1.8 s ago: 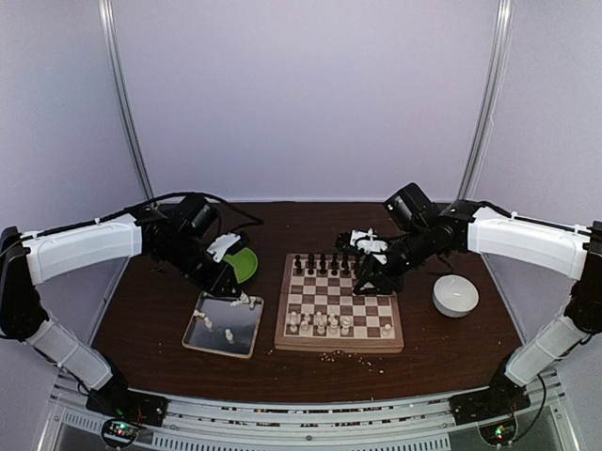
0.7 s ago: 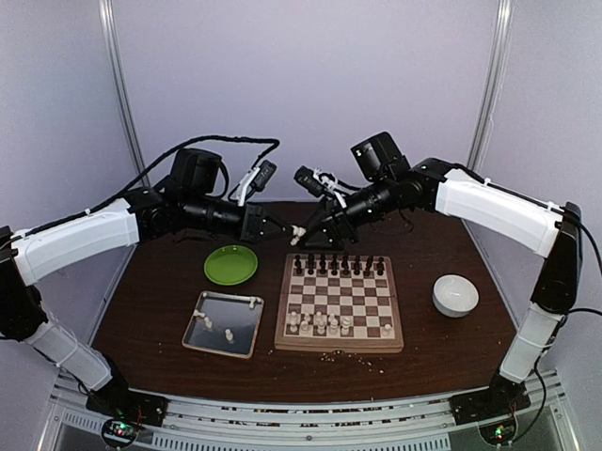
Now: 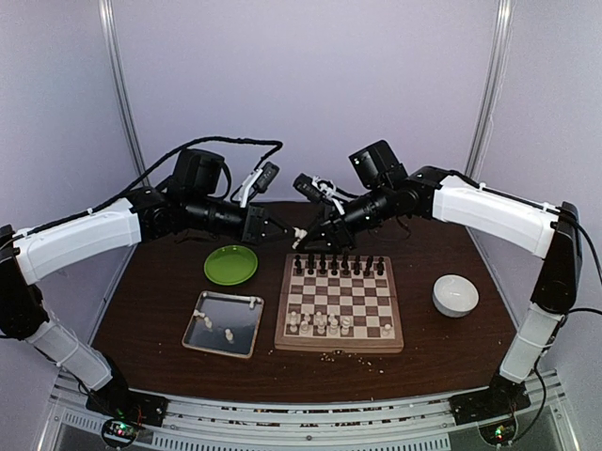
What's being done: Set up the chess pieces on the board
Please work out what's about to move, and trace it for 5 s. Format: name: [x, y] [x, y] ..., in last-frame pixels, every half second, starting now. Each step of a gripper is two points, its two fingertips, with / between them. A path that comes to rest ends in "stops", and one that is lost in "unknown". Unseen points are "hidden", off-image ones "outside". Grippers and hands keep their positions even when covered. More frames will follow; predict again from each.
white chess knight: [299, 232] [298, 233] [320, 241] hidden hidden hidden hidden hidden hidden hidden [373, 328]
white chess bishop: [298, 241] [300, 244] [360, 244] [399, 238] [409, 234] stops
robot's left gripper: [290, 232]/[292, 233] [289, 232]/[291, 233] [295, 233]/[298, 234] [351, 277]/[354, 281] [365, 309]/[366, 314] [367, 320]/[367, 325] [371, 328]/[371, 333] [374, 325]/[374, 330] stops
robot's right gripper: [298, 249]/[300, 239] [302, 245]/[303, 242] [348, 261]/[349, 259] [410, 234]/[412, 233] stops

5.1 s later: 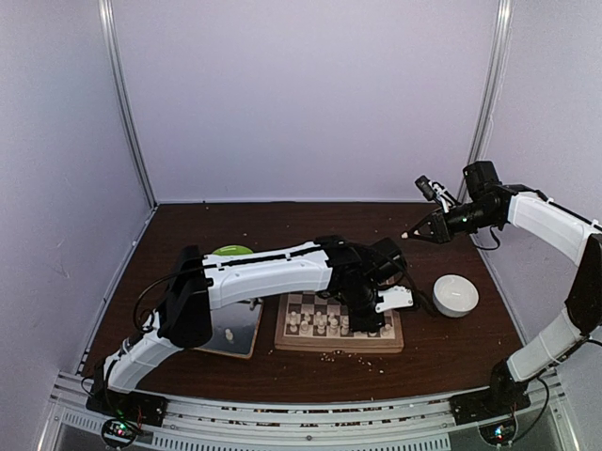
white chess bishop: [409, 234] [407, 230] [405, 220] [402, 192] [396, 184] [396, 188] hidden hidden hidden [379, 233] hidden
robot's left gripper: [374, 319]/[375, 332] [372, 319]/[374, 333] [366, 218]/[376, 236] [376, 195]/[387, 203] [384, 188]/[391, 193] [386, 182]/[392, 185] [389, 188]/[393, 190] [389, 187]/[390, 188] [383, 198]/[385, 199] [368, 255]/[370, 257] [368, 308]/[368, 312]
robot's right gripper: [410, 234]/[411, 233] [410, 234]/[411, 233] [407, 220]/[407, 219] [404, 181]/[403, 182] [398, 183]/[397, 184] [395, 190]/[393, 191] [394, 191]/[393, 192] [394, 191]/[393, 192] [410, 198]/[408, 201] [416, 239]/[421, 238] [416, 246]/[422, 244]

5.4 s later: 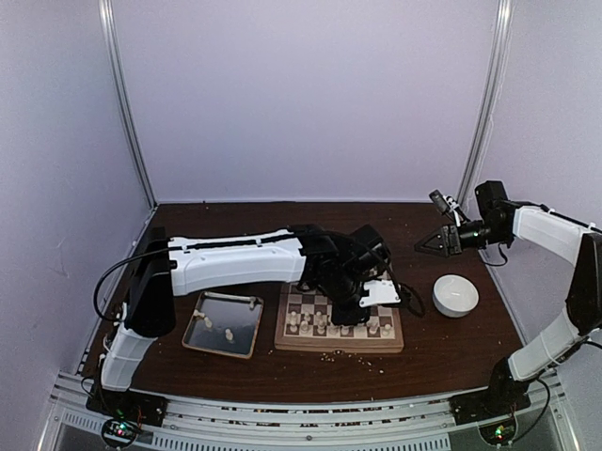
robot's left gripper: [364, 316]/[364, 320] [364, 321]/[364, 325] [365, 328]/[365, 332] [365, 327]/[365, 330] [366, 321]/[365, 333] [354, 286]/[356, 303] [239, 263]/[251, 272] [195, 290]/[207, 292] [227, 314]/[237, 321] [225, 321]/[235, 329] [228, 329]/[230, 331]
robot's right gripper: [416, 247]/[420, 245] [416, 249]/[420, 247] [416, 252]/[419, 250] [416, 252]/[419, 250] [415, 253]/[418, 251] [418, 242]/[423, 239] [375, 240]/[381, 225] [304, 306]/[303, 288] [344, 302]/[346, 286] [361, 290]/[364, 274] [360, 290]/[363, 275]

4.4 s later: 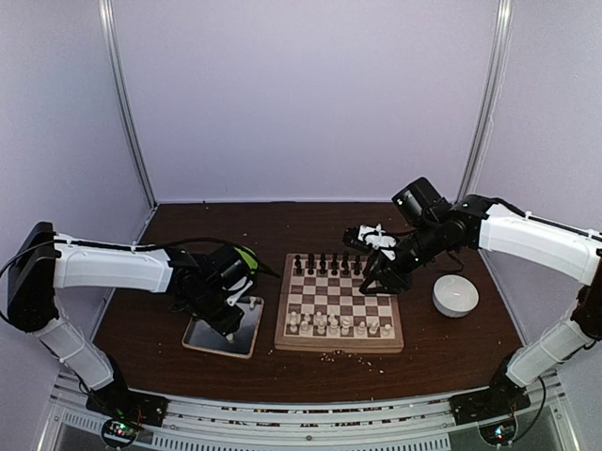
white chess pawn: [229, 335] [230, 335] [252, 321] [289, 296] [325, 278] [334, 288] [338, 297] [340, 300] [340, 301] [340, 301] [344, 309]
robot's left gripper: [226, 320]/[236, 328] [227, 329]/[231, 332] [242, 326]/[244, 328] [268, 293]/[270, 294] [320, 272]/[321, 273] [338, 291]/[340, 292] [336, 290]/[344, 299] [271, 231]/[284, 236] [257, 248]/[270, 251] stops
robot's right gripper: [361, 291]/[365, 275] [360, 290]/[363, 275] [360, 290]/[362, 274] [359, 292]/[362, 276] [375, 284]/[378, 269] [380, 286]/[384, 272] [377, 287]/[381, 273] [355, 288]/[359, 275] [340, 304]/[345, 290] [340, 303]/[343, 297] [346, 307]/[347, 304]

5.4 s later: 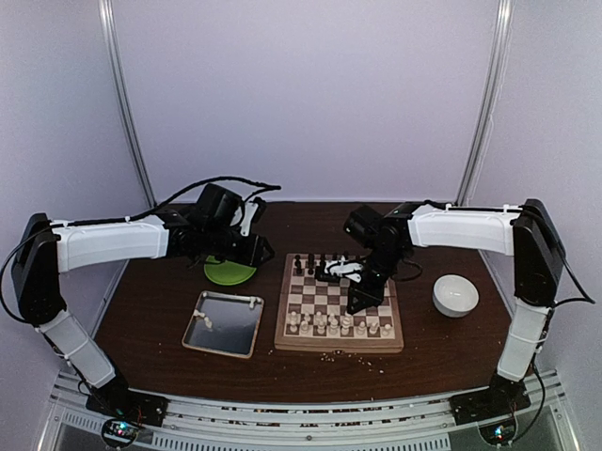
white chess pawn: [208, 322] [208, 322] [208, 322] [208, 322] hidden hidden hidden [256, 285] [291, 271] hidden hidden
robot's left gripper: [260, 252]/[273, 255] [261, 252]/[273, 255] [259, 256]/[272, 259] [244, 271]/[256, 274] [208, 310]/[222, 314] [201, 320]/[215, 326] [206, 320]/[210, 322] [239, 310]/[241, 311] [283, 263]/[285, 264] [320, 287]/[322, 289] [314, 294]/[318, 298]
robot's right gripper: [350, 312]/[351, 309] [349, 319]/[350, 316] [348, 321]/[349, 315] [354, 303]/[356, 294] [366, 291]/[368, 282] stops

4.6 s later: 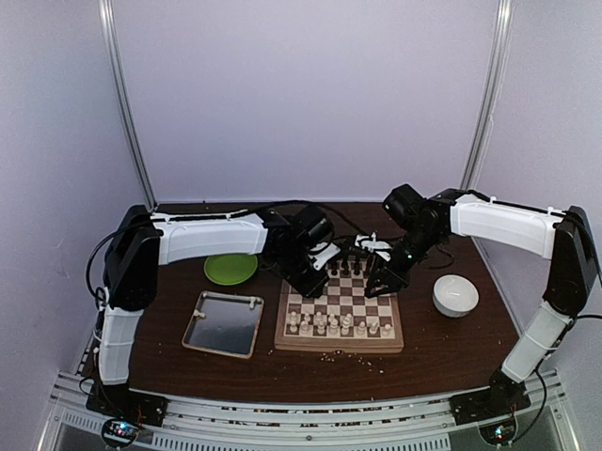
white chess pawn: hidden hidden [315, 298] [315, 298] [315, 298] [315, 298] [315, 298] [330, 293] [351, 305] [361, 315] [360, 319]
robot's left gripper: [317, 293]/[319, 295] [313, 295]/[318, 299] [306, 288]/[316, 297] [226, 242]/[238, 249] [209, 231]/[222, 239] [213, 235]/[226, 242] [216, 239]/[229, 246] [217, 242]/[230, 248] [220, 245]/[232, 251] stops
robot's right gripper: [367, 295]/[369, 286] [367, 295]/[369, 286] [366, 294]/[368, 285] [338, 289]/[341, 278] [320, 299]/[323, 288] [317, 299]/[319, 292] [315, 299]/[316, 295] [330, 293]/[331, 290] [367, 306]/[368, 303] [361, 313]/[362, 310] [361, 317]/[362, 314]

